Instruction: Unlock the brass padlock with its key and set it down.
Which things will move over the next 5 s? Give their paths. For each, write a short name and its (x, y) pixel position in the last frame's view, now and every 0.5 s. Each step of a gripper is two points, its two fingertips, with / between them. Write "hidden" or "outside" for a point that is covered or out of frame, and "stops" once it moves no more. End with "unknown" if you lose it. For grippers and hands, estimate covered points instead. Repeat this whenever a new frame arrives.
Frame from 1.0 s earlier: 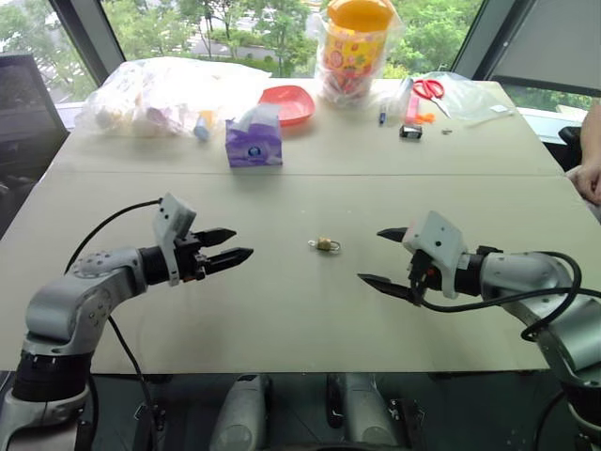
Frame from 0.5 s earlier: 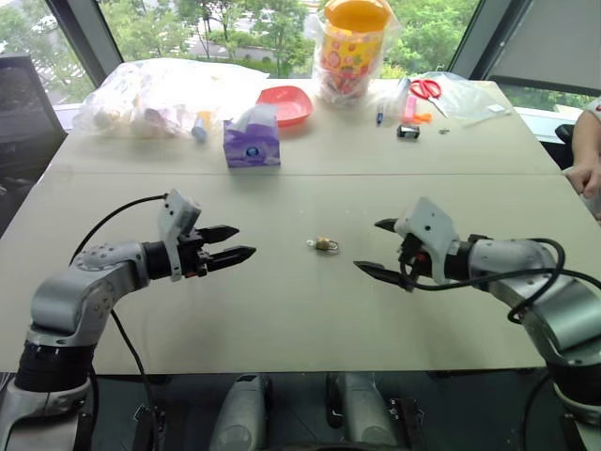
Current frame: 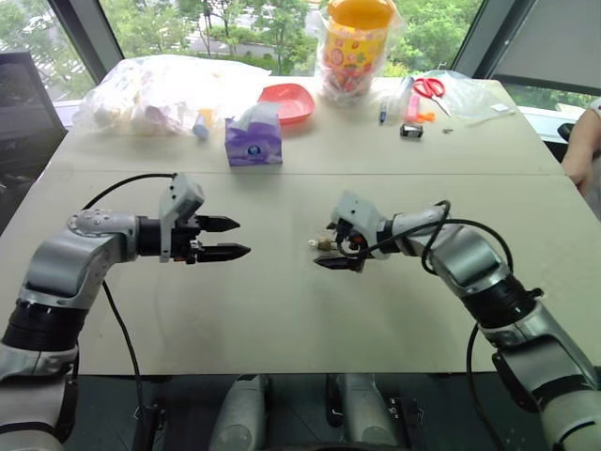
brass padlock: (327, 244) (322, 245) (315, 225) (308, 195) (307, 196) (308, 199) (308, 204) (303, 195) (301, 194) stops
small silver key: (313, 243) (309, 243) (301, 222) (291, 193) (291, 193) (292, 196) (293, 202) (287, 191) hidden hidden hidden
left gripper: (240, 225)/(251, 249) (245, 231)/(257, 254) (264, 215)/(272, 231) (286, 193)/(289, 198) (289, 191)/(293, 197) (292, 194)/(296, 198) (294, 198)/(297, 205) (294, 183)/(300, 199) (300, 188)/(303, 196) stops
right gripper: (326, 227)/(314, 260) (319, 237)/(314, 252) (311, 218)/(308, 230) (302, 187)/(300, 202) (302, 187)/(298, 203) (302, 191)/(299, 207) (302, 197)/(299, 212) (298, 186)/(295, 203) (305, 178)/(298, 200) (344, 142)/(309, 183) (347, 156)/(316, 196)

